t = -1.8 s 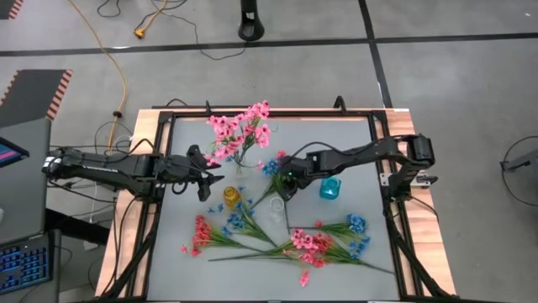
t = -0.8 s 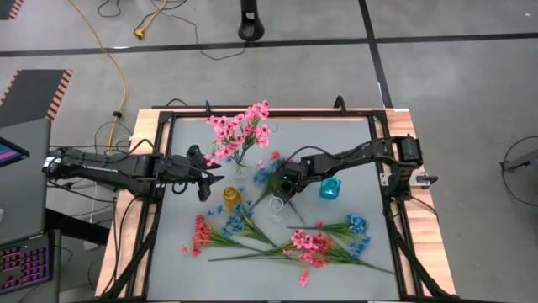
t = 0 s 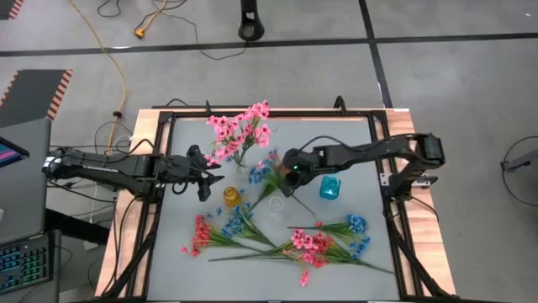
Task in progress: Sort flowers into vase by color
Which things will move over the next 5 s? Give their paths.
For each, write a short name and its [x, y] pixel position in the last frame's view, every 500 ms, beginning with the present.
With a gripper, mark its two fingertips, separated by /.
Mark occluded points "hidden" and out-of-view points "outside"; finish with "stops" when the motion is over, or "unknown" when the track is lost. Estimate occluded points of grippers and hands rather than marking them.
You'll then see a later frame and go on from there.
blue flower bunch: [276, 178] [294, 157] [311, 135] [320, 131] [318, 144] [316, 150] [317, 150] [322, 150] [330, 151] [335, 157] [335, 157]
robot's left gripper: [221, 167]/[224, 177] [221, 167]/[224, 177] [221, 168]/[224, 177] [221, 168]/[224, 177] [221, 168]/[224, 177] [221, 168]/[224, 176] [221, 168]/[224, 176] [221, 168]/[224, 177] [221, 168]/[224, 177] [221, 184]/[222, 192] [213, 207]/[214, 214]
robot's right gripper: [284, 185]/[284, 184] [294, 164]/[294, 164] [319, 139]/[319, 139] [326, 146]/[326, 146] [325, 159]/[325, 159] [325, 165]/[325, 163] [325, 165]/[325, 163] [326, 169]/[329, 161] [334, 182]/[336, 172] [335, 188]/[336, 178] [330, 190]/[331, 181]

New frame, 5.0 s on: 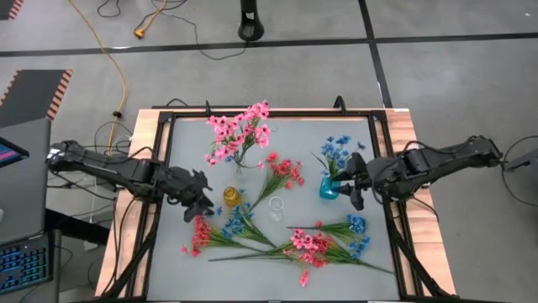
red flower bunch: [214, 238] [214, 238] [214, 239] [214, 241] [213, 242] [211, 244] [211, 245] [225, 239] [238, 233] [250, 228] [254, 231]
blue flower bunch: [245, 224] [245, 224] [245, 224] [245, 224] [245, 224] [248, 226] [253, 229] stops
pink flower bunch: [282, 253] [282, 253] [282, 253] [282, 253] [282, 253] [282, 258] [282, 265] stops
robot's left gripper: [213, 207]/[214, 214] [216, 222]/[216, 231] [220, 228]/[219, 238] [216, 233]/[215, 243] [213, 234]/[212, 240] [209, 240]/[208, 241] [207, 242]/[207, 242] [208, 236]/[208, 237] [238, 234]/[238, 235] [251, 230]/[251, 230] [259, 233]/[259, 233]
robot's right gripper: [330, 190]/[331, 181] [323, 193]/[324, 183] [322, 202]/[323, 193] [310, 222]/[310, 212] [303, 232]/[303, 222] [299, 233]/[298, 223] [296, 230]/[295, 218] [294, 224]/[293, 213] [296, 228]/[294, 216] [297, 228]/[295, 215] [296, 222]/[295, 210]

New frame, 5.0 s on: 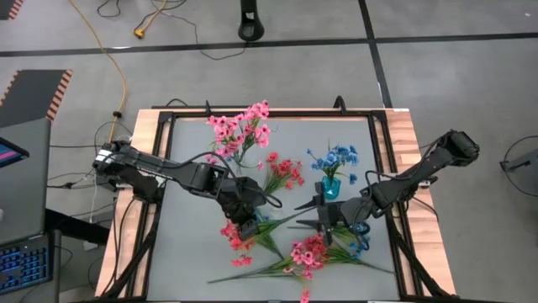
red flower bunch: [254, 231] [253, 232] [253, 233] [252, 230] [250, 218] [246, 191] [246, 184] [248, 182] [250, 180] stops
robot's left gripper: [259, 233]/[259, 233] [259, 233]/[259, 233] [263, 232]/[264, 234] [269, 222]/[269, 226] [265, 197]/[263, 202] [223, 179]/[222, 185] [232, 199]/[232, 204] [260, 201]/[260, 207] [280, 184]/[282, 199] [289, 183]/[291, 196] [290, 187]/[290, 188]
robot's right gripper: [296, 222]/[295, 210] [296, 217]/[296, 216] [296, 221]/[296, 219] [296, 221]/[296, 219] [294, 219]/[294, 218] [289, 200]/[289, 199] [290, 192]/[290, 191] stops

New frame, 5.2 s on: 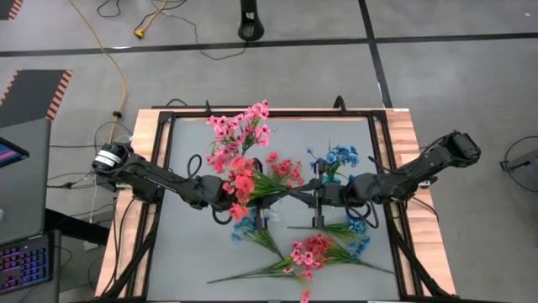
red flower bunch: [254, 184] [261, 184] [264, 184] [264, 182] [264, 181] [266, 185] [265, 192] stops
robot's left gripper: [291, 189]/[291, 190] [285, 194]/[285, 194] [279, 195]/[279, 196] [278, 193]/[278, 194] [272, 195]/[272, 195] [267, 194]/[269, 200] [248, 209]/[249, 217] [237, 235]/[242, 238] [259, 250]/[265, 249] [264, 243]/[271, 240] [255, 239]/[263, 235]
robot's right gripper: [287, 193]/[288, 189] [305, 197]/[304, 187] [308, 199]/[308, 189] stops

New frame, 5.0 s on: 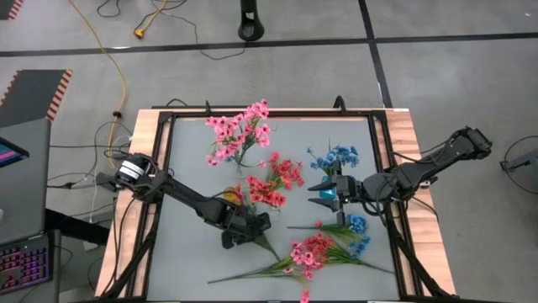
blue flower bunch: [256, 231] [253, 230] [251, 230] [251, 222] [247, 210] [236, 201] [233, 201] [226, 190] [226, 185] stops
pink flower bunch: [282, 268] [282, 268] [275, 274] [272, 270] stops
robot's left gripper: [255, 239]/[263, 235] [253, 236]/[257, 235] [254, 238]/[254, 238] [255, 230]/[255, 230] [250, 218]/[250, 218] [239, 210]/[239, 210] [233, 215]/[233, 215] [226, 206]/[226, 206] [231, 202]/[231, 202] [230, 198]/[230, 198] [237, 196]/[237, 196]

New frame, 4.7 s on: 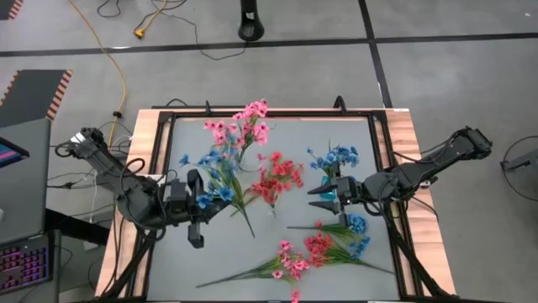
blue flower bunch: [224, 179] [228, 187] [233, 195] [235, 205] [231, 214] [238, 197] [256, 164] [288, 178] [309, 187] [310, 186] [314, 185]
robot's left gripper: [233, 198]/[233, 198] [241, 204]/[241, 204] [237, 221]/[237, 221] [230, 222]/[230, 222] [222, 238]/[222, 238] [236, 204]/[236, 204] [267, 185]/[267, 185] [295, 196]/[295, 196] [306, 200]/[306, 200] stops
robot's right gripper: [309, 203]/[308, 194] [309, 203]/[308, 194] [309, 203]/[308, 194] [309, 203]/[308, 194] [309, 203]/[308, 194] [308, 203]/[307, 193] [309, 201]/[307, 191] [309, 194]/[308, 184] [310, 205]/[307, 195] [309, 207]/[307, 197] [300, 207]/[299, 203]

